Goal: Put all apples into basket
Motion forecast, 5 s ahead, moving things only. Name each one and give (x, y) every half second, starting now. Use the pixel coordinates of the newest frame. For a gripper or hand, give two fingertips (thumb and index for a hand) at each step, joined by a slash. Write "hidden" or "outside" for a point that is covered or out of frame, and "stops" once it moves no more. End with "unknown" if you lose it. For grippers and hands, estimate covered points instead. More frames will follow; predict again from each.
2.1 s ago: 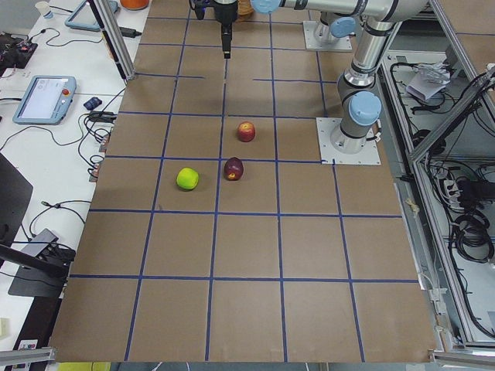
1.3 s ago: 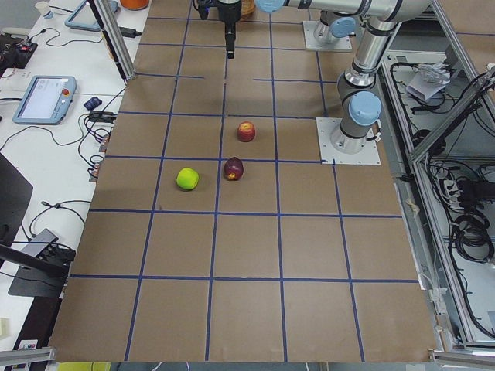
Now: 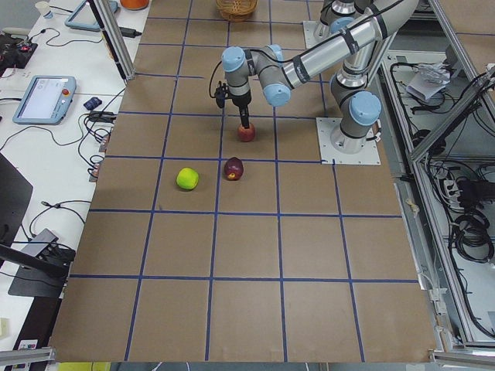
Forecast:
red-yellow apple: (246, 131) (246, 133) (240, 117) (228, 90) (225, 82) (224, 75) (221, 74) (220, 73) (220, 73) (220, 73) (220, 61)
robot's left gripper: (247, 128)/(246, 112) (247, 138)/(246, 123) (241, 135)/(240, 123) (228, 94)/(227, 81) (229, 78)/(228, 67) (226, 76)/(225, 65) (216, 76)/(215, 62) (218, 104)/(219, 89) (228, 156)/(233, 138) (230, 172)/(235, 154) (231, 173)/(235, 155)
robot's right gripper: outside outside outside outside outside outside outside (233, 4)/outside (214, 49)/(217, 38) (215, 76)/(217, 65) (218, 79)/(220, 68)

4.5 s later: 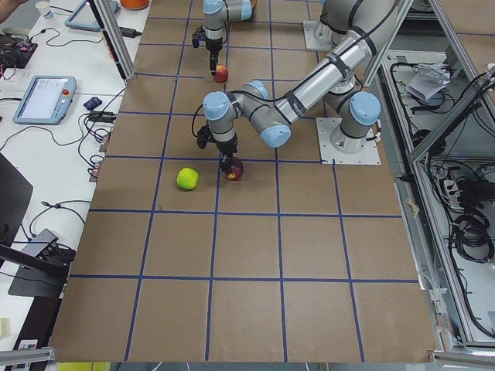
red-yellow apple: (220, 73) (220, 61) (220, 49) (220, 37) hidden hidden hidden hidden hidden hidden hidden
dark red apple: (234, 169) (230, 162) (227, 156) (224, 150) (223, 120) (222, 88) (221, 69) stops
robot's left gripper: (231, 172)/(235, 153) (231, 173)/(235, 154) (235, 174)/(239, 157) (227, 163)/(231, 147) (217, 105)/(218, 91) (221, 78)/(221, 66) (225, 75)/(223, 63) (216, 77)/(216, 62) (205, 96)/(206, 79) (202, 142)/(208, 123) (194, 170)/(204, 153)
robot's right gripper: (215, 76)/(217, 65) (218, 79)/(220, 68) (220, 79)/(221, 69) (219, 51)/(219, 42) (229, 8)/(227, 0) outside outside outside outside (228, 8)/(226, 1) (214, 44)/(214, 36)

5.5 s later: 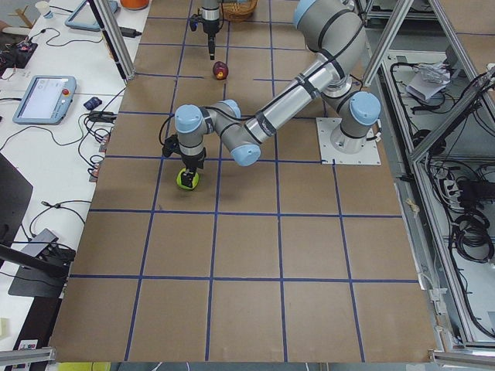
green apple: (187, 179) (187, 176) (187, 174) (188, 165) (195, 127) (202, 89) (209, 73) (217, 67) stops
robot's left gripper: (190, 186)/(200, 169) (186, 187)/(195, 169) (185, 186)/(194, 170) (186, 170)/(194, 155) (192, 129)/(196, 115) (201, 98)/(202, 84) (213, 70)/(212, 57) (220, 68)/(218, 56) (220, 73)/(219, 59) (210, 64)/(210, 51) (217, 61)/(219, 46)
robot's right gripper: (214, 63)/(214, 54) (216, 71)/(216, 62) (218, 74)/(218, 65) (221, 77)/(221, 67) (222, 68)/(221, 60) (223, 32)/(223, 23) (233, 2)/outside outside outside (234, 4)/outside (227, 29)/(225, 21)

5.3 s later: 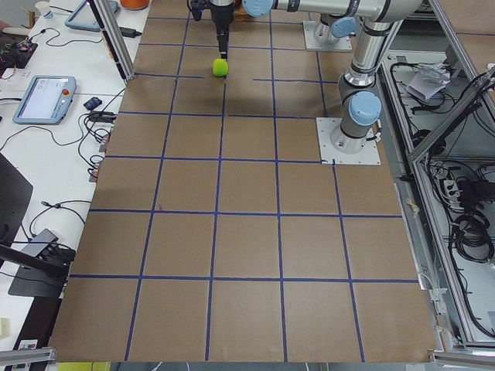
green apple: (220, 68) (220, 68) (220, 68) (219, 67) hidden hidden hidden hidden (243, 5) stops
human hand: outside outside outside outside outside outside outside (32, 9)/(37, 10) outside outside (12, 11)/(16, 8)
robot's right gripper: (219, 45)/(220, 36) (218, 65)/(221, 55) (221, 72)/(223, 63) (221, 75)/(222, 66) (220, 55)/(221, 46) (232, 17)/(230, 7) (239, 2)/outside outside outside stops

